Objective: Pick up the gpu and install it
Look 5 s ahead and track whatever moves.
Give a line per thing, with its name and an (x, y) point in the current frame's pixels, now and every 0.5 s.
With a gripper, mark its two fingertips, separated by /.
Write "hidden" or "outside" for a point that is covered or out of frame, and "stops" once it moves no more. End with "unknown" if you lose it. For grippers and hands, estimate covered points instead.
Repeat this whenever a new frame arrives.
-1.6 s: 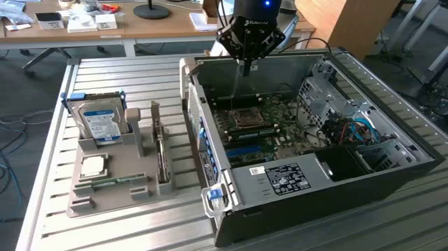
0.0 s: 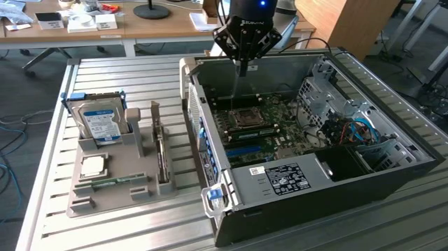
gripper: (240, 74)/(240, 74) (238, 74)/(238, 74) (235, 74)/(235, 74) (233, 75)/(233, 75) (231, 75)/(231, 75) (228, 75)/(228, 75) (224, 75)/(223, 76) (220, 76)/(219, 76) (216, 76)/(215, 76) (211, 77)/(211, 77) (208, 77)/(207, 77)

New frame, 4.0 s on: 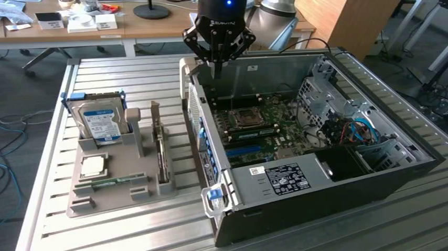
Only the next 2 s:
gripper: (216, 76)/(215, 76) (211, 77)/(211, 77) (208, 77)/(207, 77) (204, 78)/(204, 78) (200, 78)/(200, 78)

